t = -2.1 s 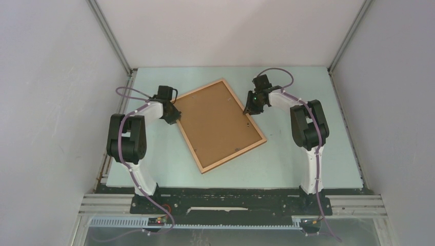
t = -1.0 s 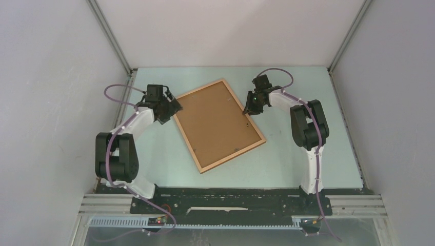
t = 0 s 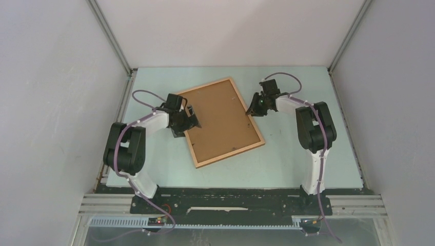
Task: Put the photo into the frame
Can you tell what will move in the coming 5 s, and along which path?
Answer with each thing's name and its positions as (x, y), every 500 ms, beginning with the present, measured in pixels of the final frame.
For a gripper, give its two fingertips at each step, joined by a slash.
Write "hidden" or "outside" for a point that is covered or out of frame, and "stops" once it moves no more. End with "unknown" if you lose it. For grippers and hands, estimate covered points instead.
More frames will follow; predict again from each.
robot's left gripper: (187, 134)/(201, 127) (186, 117)/(199, 109) (204, 102)/(218, 97) (176, 116)/(193, 110) (171, 151)/(185, 140) (180, 131)/(193, 122) (174, 129)/(190, 122) (175, 127)/(187, 122) (177, 129)/(186, 126) stops
robot's right gripper: (246, 114)/(249, 115) (242, 138)/(245, 139) (212, 161)/(222, 161) (216, 154)/(229, 153) (233, 146)/(247, 152) (241, 135)/(250, 142) (240, 135)/(246, 140) (242, 137)/(243, 137) stops

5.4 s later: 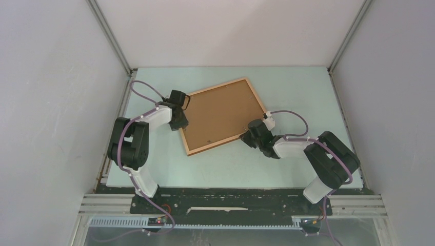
robot's left gripper: (179, 129)/(184, 127) (180, 133)/(184, 129) (178, 137)/(182, 132) (173, 135)/(181, 128) (177, 133)/(182, 130) (175, 128)/(181, 124) (176, 131)/(182, 127) (179, 129)/(180, 128) (178, 130)/(180, 128) (170, 132)/(185, 124) (201, 154)/(217, 149)
robot's right gripper: (241, 137)/(241, 137) (241, 137)/(241, 137) (241, 137)/(241, 137) (241, 136)/(241, 136) (240, 136)/(240, 136) (240, 136)/(240, 136) (240, 136)/(240, 136) (240, 136)/(240, 136) (240, 136)/(240, 136) (234, 141)/(242, 144) (260, 109)/(277, 114)

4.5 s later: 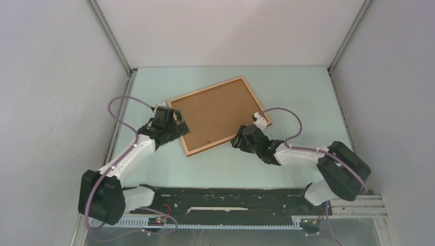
wooden picture frame: (217, 113) (217, 113) (218, 113) (219, 113) (224, 118) (227, 122) (228, 123) (228, 123) (228, 123) (231, 122) (233, 123)
robot's left gripper: (172, 137)/(187, 129) (204, 155)/(219, 151) (225, 160)/(240, 155) (217, 152)/(231, 144) (199, 150)/(215, 143) (180, 132)/(197, 127) (176, 134)/(193, 131) (178, 137)/(193, 134) (181, 140)/(193, 136) (187, 119)/(197, 113) (182, 98)/(198, 94)
robot's right gripper: (232, 140)/(242, 143) (263, 105)/(279, 111) (257, 106)/(270, 109) (263, 112)/(266, 113) (269, 126)/(271, 127) (270, 136)/(275, 137) (265, 125)/(279, 130) (264, 112)/(276, 116) (266, 122)/(276, 125) (267, 147)/(270, 148) (256, 146)/(271, 150)

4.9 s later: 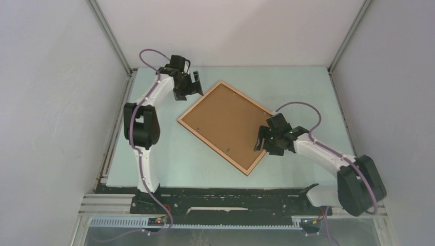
robot's left gripper: (186, 99)/(202, 94) (177, 140)/(191, 131) (189, 144)/(201, 135) (191, 137)/(205, 128) (195, 129)/(209, 121) (193, 126)/(208, 119) (186, 121)/(202, 117) (184, 118)/(199, 114) (187, 123)/(203, 117) (186, 124)/(199, 119) (184, 123)/(195, 118)
robot's right gripper: (255, 149)/(269, 153) (261, 113)/(276, 119) (251, 89)/(264, 94) (252, 101)/(265, 105) (255, 102)/(265, 106) (256, 110)/(266, 114) (255, 113)/(266, 117) (255, 111)/(265, 115) (252, 112)/(258, 113) stops

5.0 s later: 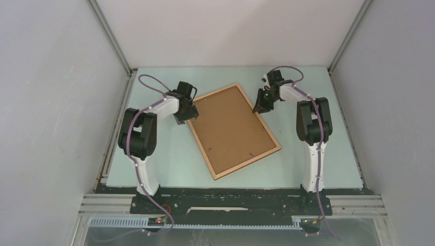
robot's left gripper: (184, 123)/(195, 118) (183, 124)/(195, 119) (186, 122)/(193, 119) (188, 121)/(188, 120) (185, 121)/(189, 118) (180, 126)/(195, 118) (192, 132)/(206, 124) (197, 120)/(211, 113) (201, 106)/(215, 101) (180, 109)/(199, 105) (177, 131)/(192, 124)
robot's right gripper: (254, 112)/(257, 113) (254, 112)/(257, 113) (254, 112)/(257, 113) (253, 112)/(257, 113) (253, 112)/(256, 113) (253, 112)/(256, 113) (254, 112)/(257, 113) (259, 117)/(262, 117) (252, 140)/(257, 140) (250, 135)/(259, 138) (259, 128)/(261, 129)

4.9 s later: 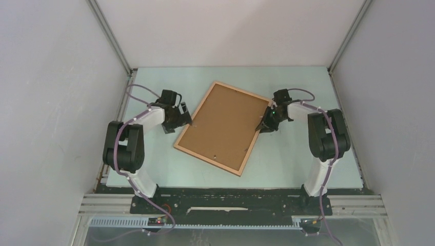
robot's left gripper: (176, 131)/(191, 124) (188, 134)/(202, 128) (188, 124)/(203, 121) (183, 129)/(198, 128) (187, 127)/(199, 125) (189, 123)/(194, 122) (190, 123)/(193, 121) (186, 127)/(190, 125) (186, 130)/(189, 128) (181, 132)/(188, 129) (175, 134)/(190, 128)
robot's right gripper: (258, 130)/(260, 131) (259, 120)/(263, 122) (256, 121)/(262, 124) (258, 123)/(261, 124) (258, 123)/(261, 124) (258, 123)/(261, 124) (258, 123)/(260, 124) stops

